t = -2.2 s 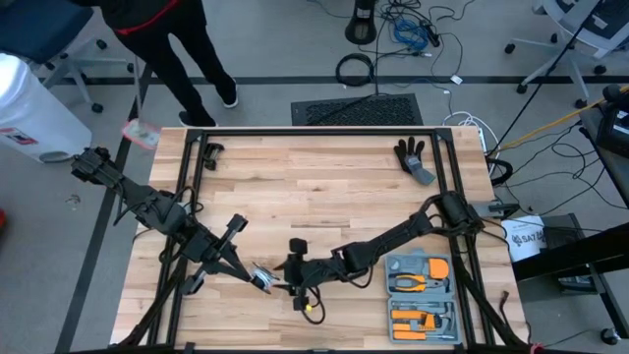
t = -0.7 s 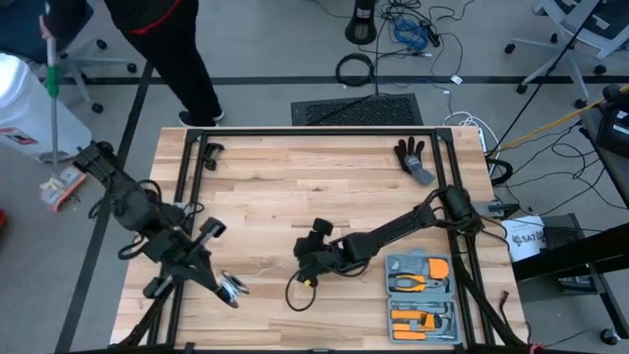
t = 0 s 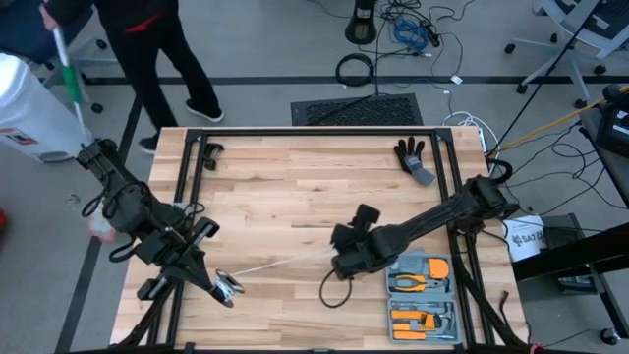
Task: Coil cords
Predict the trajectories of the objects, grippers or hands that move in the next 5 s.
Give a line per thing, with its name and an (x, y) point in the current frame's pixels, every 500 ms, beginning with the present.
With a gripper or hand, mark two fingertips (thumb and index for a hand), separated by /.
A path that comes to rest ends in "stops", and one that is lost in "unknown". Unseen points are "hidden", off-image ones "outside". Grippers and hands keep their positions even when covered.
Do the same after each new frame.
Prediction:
cord spool: (227, 286) (224, 287) (225, 285) (232, 279) (233, 279) (234, 278) (236, 280) (239, 284) (242, 288) (251, 288) (258, 287)
white cord: (271, 265) (281, 260) (288, 254) (287, 252) (272, 260) (257, 267) (246, 273) (243, 278) (240, 283) (248, 287) (256, 288)
broom with dustpan: (88, 162) (76, 165) (60, 173) (40, 191) (34, 188) (28, 184) (24, 171) (21, 145) (18, 118) (28, 120) (28, 147)
human hand: (56, 26)/(50, 29) outside outside outside outside outside outside outside (39, 103)/(30, 107) (43, 104)/(33, 109) (29, 116)/(19, 120)
robot's left gripper: (209, 290)/(209, 290) (204, 290)/(204, 290) (207, 291)/(207, 291) (218, 282)/(218, 282) (220, 278)/(220, 279) (219, 278)/(219, 278) (223, 284)/(223, 284) (222, 294)/(222, 294) (222, 295)/(222, 295) (236, 293)/(236, 293) (240, 291)/(240, 291)
robot's right gripper: (343, 236)/(348, 225) (356, 235)/(363, 222) (371, 214)/(382, 203) (372, 228)/(381, 215) (362, 254)/(369, 238) (296, 282)/(297, 265) (251, 290)/(250, 274) (245, 285)/(243, 268) (243, 277)/(240, 261) (237, 284)/(233, 269) (236, 288)/(232, 272)

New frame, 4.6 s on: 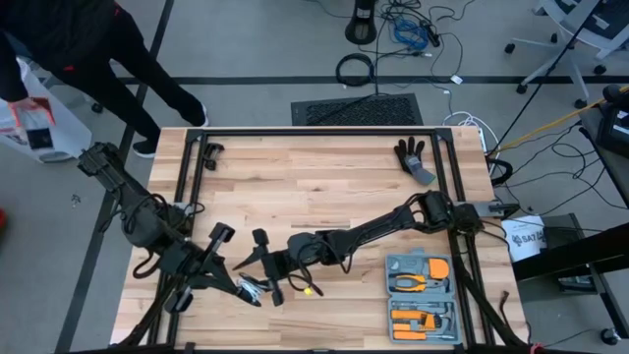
cord spool: (251, 288) (259, 286) (264, 283) (259, 280) (259, 280) (255, 280) stops
white cord: (249, 287) (258, 288) (264, 291) (264, 300) stops
broom with dustpan: (32, 123) (27, 152) (36, 136) (49, 110) (28, 104) (21, 81) (13, 59) (10, 53) (8, 51) (6, 49) (6, 91)
human hand: (44, 107)/(33, 111) (25, 118)/(16, 122) (20, 117)/(10, 122) outside outside outside outside outside outside outside outside
robot's left gripper: (236, 293)/(236, 293) (244, 290)/(244, 290) (250, 286)/(249, 286) (245, 282)/(245, 283) (245, 282)/(245, 282) (245, 282)/(245, 282) (236, 284)/(236, 284) stops
robot's right gripper: (236, 285)/(233, 269) (237, 290)/(232, 274) (245, 276)/(243, 261) (280, 277)/(279, 265) (283, 309)/(282, 292) (284, 307)/(283, 297) (298, 314)/(298, 314) (282, 308)/(281, 300) (274, 315)/(272, 299) (271, 305)/(271, 304) (284, 324)/(284, 324)

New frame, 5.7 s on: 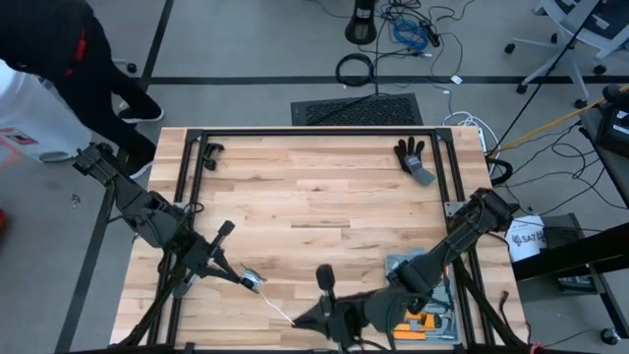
cord spool: (252, 279) (252, 294) (266, 301) (266, 316) (262, 321) (259, 322) (250, 317) (251, 298) (254, 289) (257, 280) (256, 279)
white cord: (268, 301) (258, 292) (265, 298) (267, 307) (262, 312) (256, 315) (249, 313) (253, 299) (259, 293) (266, 286) (265, 285)
broom with dustpan: (6, 149) (4, 143) (5, 136) (10, 141) (6, 135) (4, 130) hidden hidden hidden (143, 41) hidden
human hand: outside (12, 132)/(9, 146) (36, 135)/(35, 144) outside outside (39, 133)/(36, 143) outside outside outside outside outside
robot's left gripper: (239, 281)/(239, 281) (239, 295)/(239, 295) (253, 300)/(253, 300) (253, 315)/(253, 315) (249, 319)/(248, 319) (246, 321)/(246, 321) (233, 318)/(233, 318) (235, 300)/(235, 300) (241, 284)/(240, 284) (243, 280)/(243, 280) (244, 280)/(244, 280)
robot's right gripper: (291, 322)/(291, 322) (272, 292)/(272, 292) (265, 290)/(265, 290) (264, 283)/(264, 283) (262, 287)/(262, 287) (254, 282)/(254, 282) (261, 288)/(261, 288) (265, 293)/(265, 293) (283, 300)/(283, 300) (294, 303)/(294, 303) (303, 301)/(303, 301)

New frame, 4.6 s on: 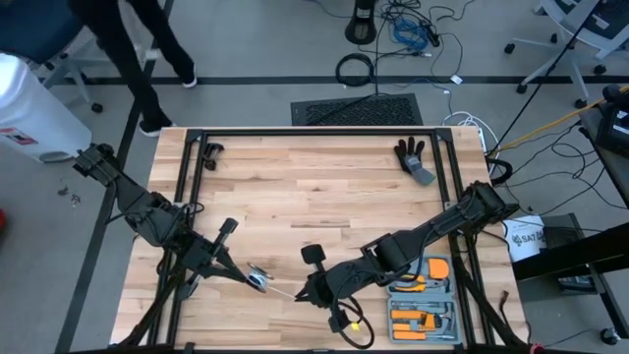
cord spool: (258, 278) (255, 279) (253, 281) (252, 282) (252, 283) (252, 283) (252, 283) (250, 284) (249, 288) (251, 298) (259, 302)
white cord: (267, 285) (264, 284) (262, 281) (260, 278) (259, 277) (258, 278) (257, 281) (257, 299) (264, 321) (273, 317) (276, 305)
robot's left gripper: (243, 280)/(243, 280) (243, 280)/(243, 280) (243, 280)/(243, 280) (240, 283)/(240, 283) (238, 285)/(238, 285) (238, 285)/(238, 285) (238, 285)/(238, 285) (239, 285)/(239, 285) (236, 287)/(236, 287) (239, 301)/(239, 301) (243, 304)/(243, 304)
robot's right gripper: (297, 302)/(297, 302) (302, 304)/(301, 303) (298, 313)/(294, 300) (280, 285)/(281, 274) (279, 273)/(279, 262) (277, 267)/(277, 261) (277, 266)/(277, 266) (288, 293)/(288, 293) (306, 323)/(306, 323) (299, 322)/(299, 322) (296, 307)/(296, 307)

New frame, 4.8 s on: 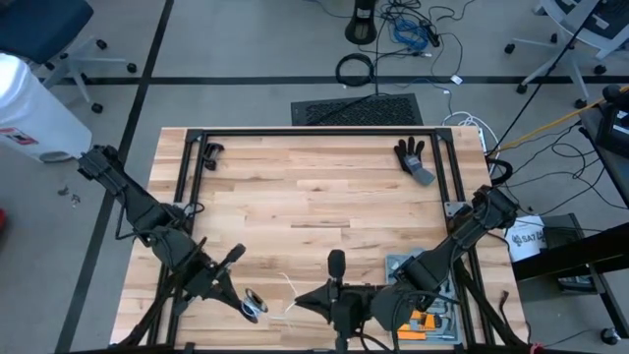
cord spool: (254, 305) (266, 298) (268, 304) (265, 291) (262, 283) (260, 283) (258, 282) (258, 281) (258, 277) (264, 282) (270, 288)
white cord: (274, 308) (278, 302) (273, 305) (268, 292) (263, 284) (261, 284) (258, 283) (260, 283) (265, 281) (269, 283) (272, 286)
robot's left gripper: (240, 307)/(240, 307) (253, 300)/(253, 300) (256, 304)/(256, 304) (253, 292)/(253, 292) (248, 281)/(248, 282) (245, 284)/(245, 284) (246, 284)/(245, 284) (245, 283)/(245, 283) (246, 280)/(246, 280) (250, 282)/(250, 282) (259, 291)/(259, 291)
robot's right gripper: (296, 301)/(296, 301) (297, 318)/(297, 318) (295, 295)/(295, 295) (302, 282)/(302, 269) (277, 282)/(278, 271) (269, 287)/(269, 276) (267, 285)/(266, 281) (275, 293)/(275, 293) (286, 298)/(286, 298) (285, 289)/(285, 289) (279, 285)/(279, 285)

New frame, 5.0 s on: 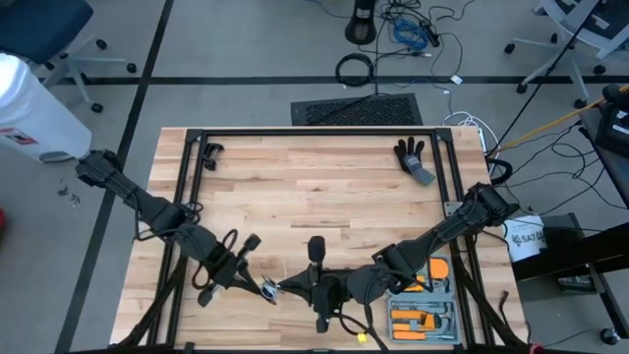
cord spool: (270, 288) (280, 297) (280, 299) (273, 311) (262, 325) (267, 313) (270, 303) (269, 297) (268, 291) (271, 284) (273, 277)
white cord: (272, 286) (278, 296) (278, 297) (272, 306) (259, 318) (264, 312) (266, 306) (266, 300) (266, 294) (269, 287) (272, 280)
robot's left gripper: (259, 291)/(259, 291) (268, 296)/(268, 296) (269, 299)/(269, 299) (260, 310)/(260, 310) (245, 326)/(245, 326) (250, 311)/(250, 311) (260, 302)/(260, 302) (257, 292)/(257, 292) (254, 294)/(254, 294) (262, 277)/(262, 277) (261, 277)/(261, 277)
robot's right gripper: (279, 285)/(279, 285) (273, 285)/(273, 285) (271, 276)/(271, 275) (272, 275)/(271, 268) (281, 272)/(280, 265) (298, 279)/(297, 272) (305, 289)/(305, 281) (294, 293)/(294, 272) (285, 283)/(285, 276) (298, 297)/(298, 296) (284, 273)/(285, 259)

